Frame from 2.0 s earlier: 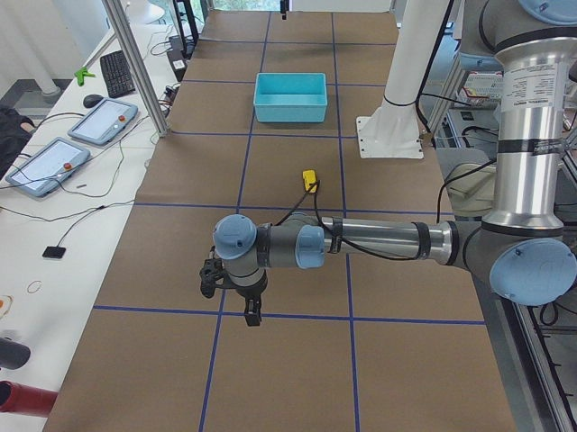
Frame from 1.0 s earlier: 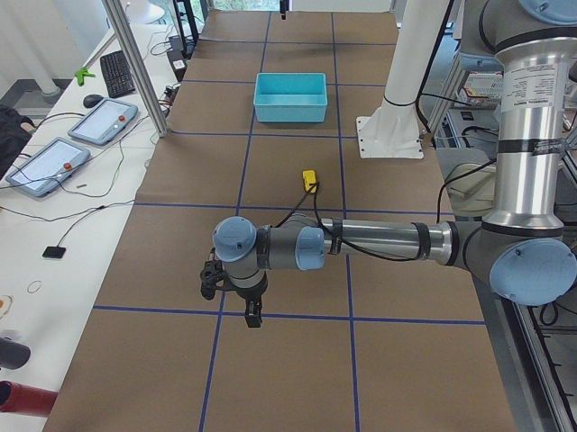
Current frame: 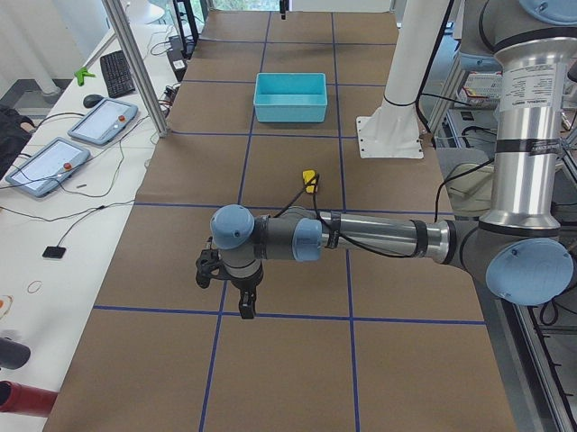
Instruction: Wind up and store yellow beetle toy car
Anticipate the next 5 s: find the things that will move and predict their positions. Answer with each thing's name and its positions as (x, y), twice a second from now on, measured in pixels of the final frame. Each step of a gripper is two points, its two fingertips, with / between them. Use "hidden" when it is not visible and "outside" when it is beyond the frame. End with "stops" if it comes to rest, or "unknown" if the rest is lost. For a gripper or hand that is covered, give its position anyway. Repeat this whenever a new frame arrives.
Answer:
robot's left gripper: (252, 314)/(255, 282) (243, 272)/(250, 242) (242, 224)/(252, 197) (243, 175)/(258, 153) (271, 154)/(291, 140) (286, 150)/(309, 146) (291, 153)/(315, 154) (290, 157)/(313, 158) (298, 163)/(320, 162) (302, 169)/(324, 168) (302, 172)/(323, 171)

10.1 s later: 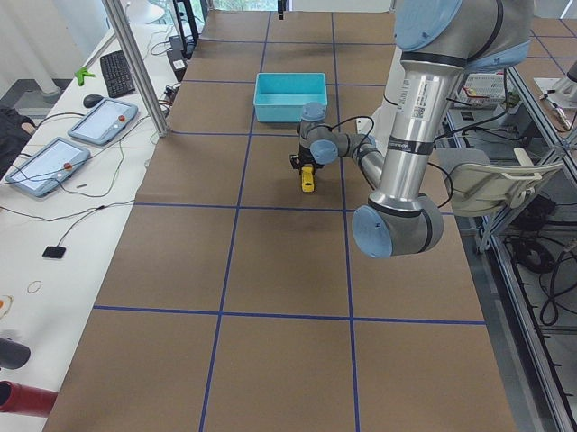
yellow beetle toy car: (307, 180) (308, 185) (309, 190) (310, 195) (312, 200) (313, 205) (314, 210) (315, 212) (315, 210) (313, 197) (307, 156)
robot's left gripper: (301, 175)/(312, 175) (302, 180)/(314, 180) (303, 185)/(315, 185) (303, 189)/(315, 189) (304, 193)/(316, 193) (305, 199)/(317, 198) (307, 204)/(319, 203) (307, 207)/(320, 206) (309, 211)/(321, 210) (304, 212)/(327, 210) (302, 212)/(325, 210)

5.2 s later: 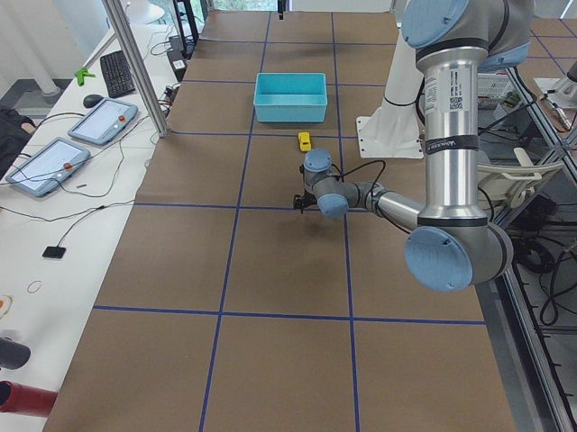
robot's left gripper: (301, 212)/(324, 210) (297, 214)/(321, 211) (272, 212)/(295, 207) (246, 222)/(270, 210) (237, 254)/(253, 230) (236, 278)/(244, 250) (249, 307)/(253, 276) (248, 315)/(252, 283) (250, 321)/(254, 289) (253, 316)/(257, 284) (253, 316)/(256, 284)
robot's right gripper: (281, 19)/(284, 11) (281, 19)/(283, 11) (281, 19)/(283, 12) (280, 19)/(282, 12) (278, 24)/(277, 17) (282, 45)/(276, 36) (292, 56)/(281, 46) (306, 78)/(291, 71) (308, 105)/(290, 101) (319, 119)/(299, 116) (316, 126)/(296, 123)

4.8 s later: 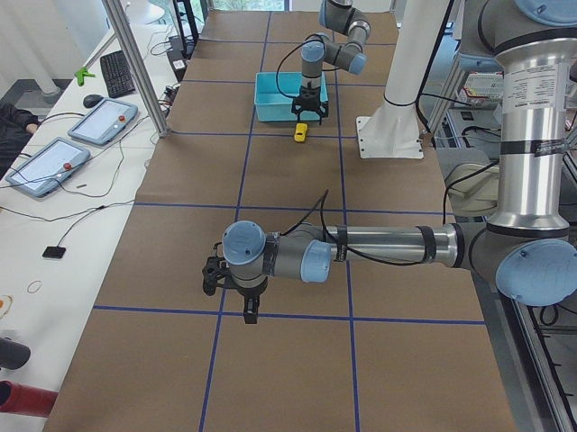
yellow beetle toy car: (300, 132) (300, 132) (300, 132) (300, 132) (303, 120) (306, 107) (306, 96) (302, 90) (298, 86) (298, 96) (298, 100)
robot's right gripper: (319, 124)/(299, 122) (314, 128)/(294, 125) (312, 130)/(293, 127) (308, 133)/(290, 130) (304, 133)/(294, 132) (308, 123)/(298, 122) (311, 93)/(301, 91) (306, 77)/(297, 77) (301, 96)/(292, 96) (302, 101)/(293, 101) (305, 98)/(290, 98)

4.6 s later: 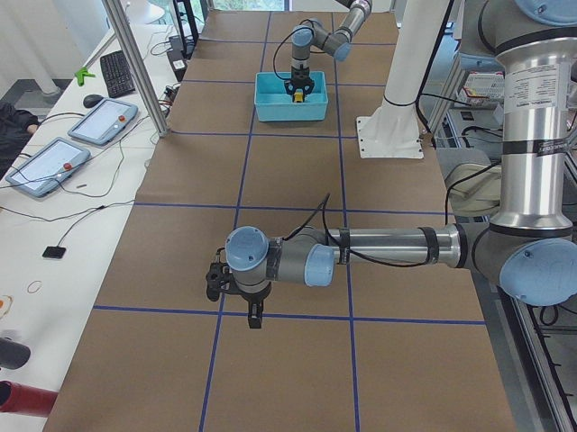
robot's right gripper: (302, 101)/(293, 101) (305, 94)/(288, 94) (291, 57)/(273, 56) (277, 29)/(262, 24) (273, 8)/(265, 1) outside outside stops

